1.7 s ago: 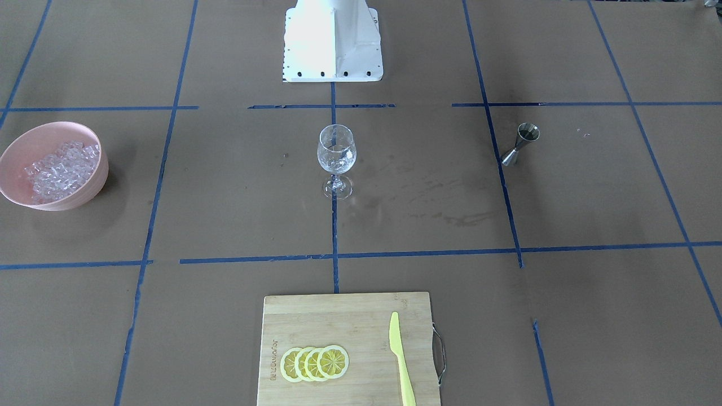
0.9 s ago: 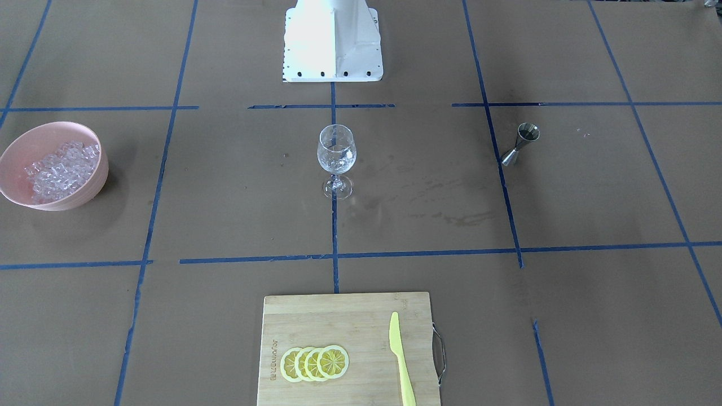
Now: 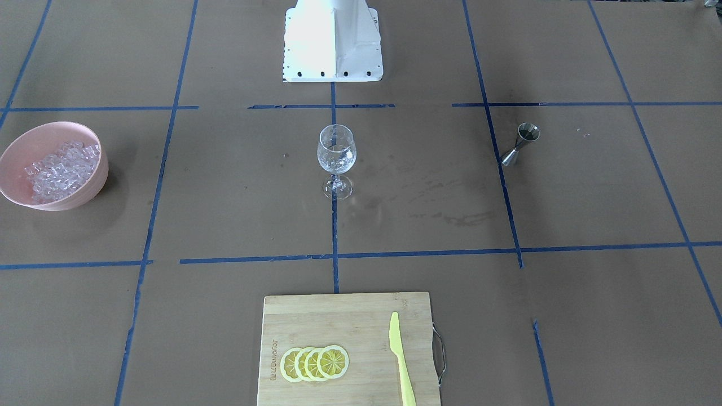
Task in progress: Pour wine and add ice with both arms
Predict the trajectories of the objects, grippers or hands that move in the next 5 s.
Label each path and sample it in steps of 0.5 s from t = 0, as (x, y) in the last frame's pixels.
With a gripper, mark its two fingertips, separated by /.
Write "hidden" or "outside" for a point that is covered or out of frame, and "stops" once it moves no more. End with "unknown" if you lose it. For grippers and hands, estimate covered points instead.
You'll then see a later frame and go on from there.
robot's left gripper: outside outside outside (721, 151)/(672, 129) (651, 152)/(607, 133) (601, 152)/(558, 138) (574, 138)/(532, 129) (557, 132)/(517, 124) (541, 143)/(503, 136) (533, 146)/(499, 140) (528, 149)/(504, 144)

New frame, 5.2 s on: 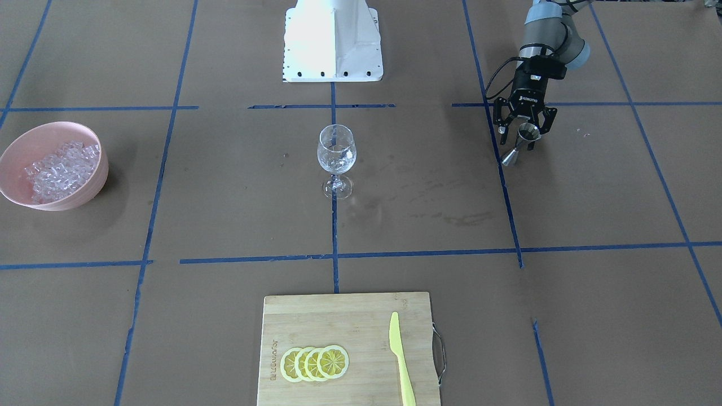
steel jigger: (520, 144) (520, 144) (520, 144) (520, 144) (522, 144) (523, 144) (523, 143) (520, 143) (500, 155) (480, 167) (426, 164)
robot's left gripper: (529, 150)/(504, 145) (529, 151)/(504, 146) (531, 152)/(505, 147) (532, 154)/(506, 149) (530, 154)/(507, 150) (523, 155)/(514, 153) (523, 154)/(515, 152) (522, 153)/(514, 151) (509, 169)/(500, 166) (483, 181)/(473, 178) (429, 181)/(418, 178)

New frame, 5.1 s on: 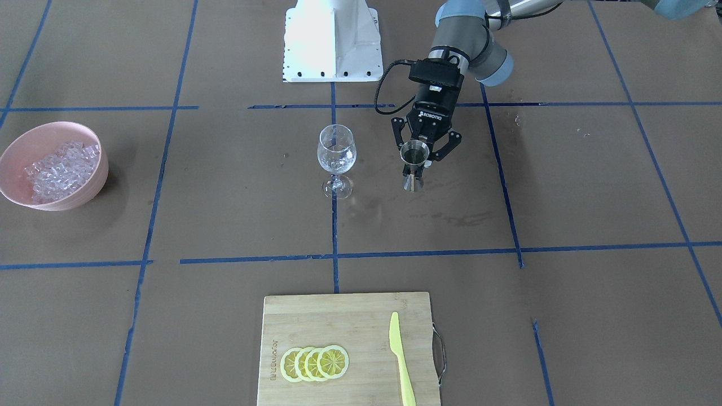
steel jigger: (414, 164) (396, 152) (377, 141) (372, 136) (372, 133) (371, 131) (370, 128) (370, 126) (370, 125) (390, 122) (430, 118)
robot's left gripper: (418, 180)/(408, 177) (400, 172)/(389, 170) (380, 152)/(371, 152) (378, 147)/(371, 149) (378, 145)/(373, 147) (376, 141)/(373, 145) (374, 138)/(373, 142) (376, 136)/(377, 141) (375, 135)/(376, 140) (375, 125)/(375, 131) (393, 118)/(390, 124)

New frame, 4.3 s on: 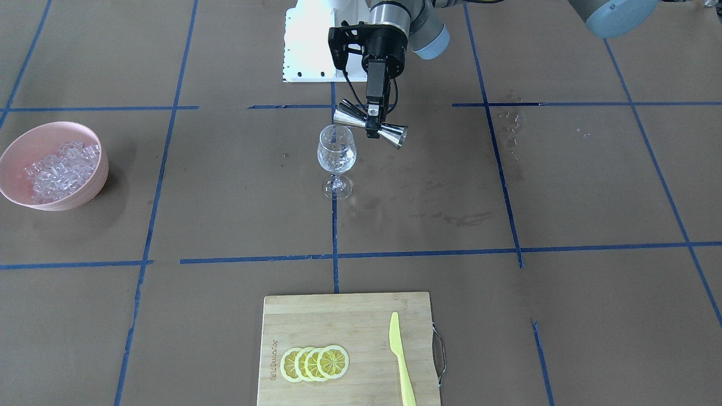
steel jigger: (370, 124) (411, 120) (451, 116) (492, 112) (504, 115) (514, 118) (523, 122) (541, 138) (540, 147) (537, 154) (534, 154)
robot's left gripper: (373, 132)/(374, 138) (380, 119)/(379, 126) (423, 120)/(419, 126) (490, 121)/(483, 126) (525, 108)/(515, 107) (521, 114)/(513, 110) (516, 136)/(508, 131) (537, 153)/(529, 151) (542, 162)/(534, 160) (537, 167)/(528, 165) (534, 167)/(525, 166)

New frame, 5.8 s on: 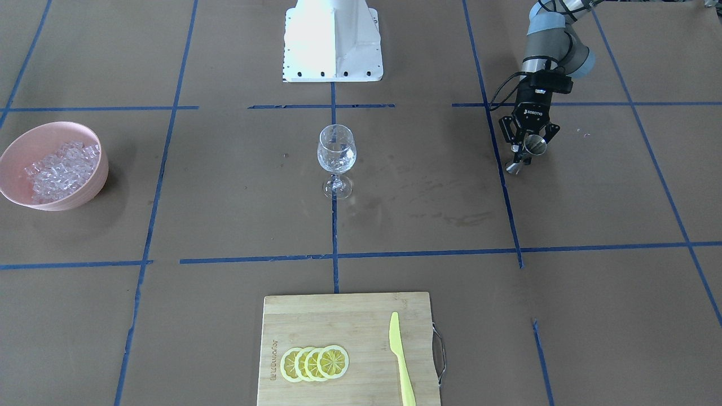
robot's left gripper: (526, 164)/(518, 163) (522, 163)/(514, 162) (520, 163)/(511, 161) (521, 163)/(511, 162) (531, 161)/(501, 155) (538, 154)/(500, 147) (545, 147)/(505, 140) (563, 159)/(521, 147) (615, 191)/(567, 177) outside/(664, 193) outside

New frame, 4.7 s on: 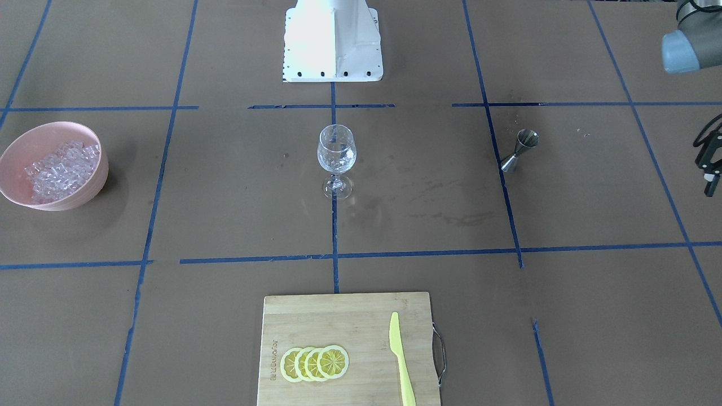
robot's left gripper: outside/(709, 194) outside outside outside outside stops
robot's right gripper: outside outside outside outside outside (34, 158)/outside (65, 162)/(26, 170) (75, 167)/(47, 172) (74, 171)/(51, 175) (75, 170)/(61, 173) (96, 152)/(81, 156)

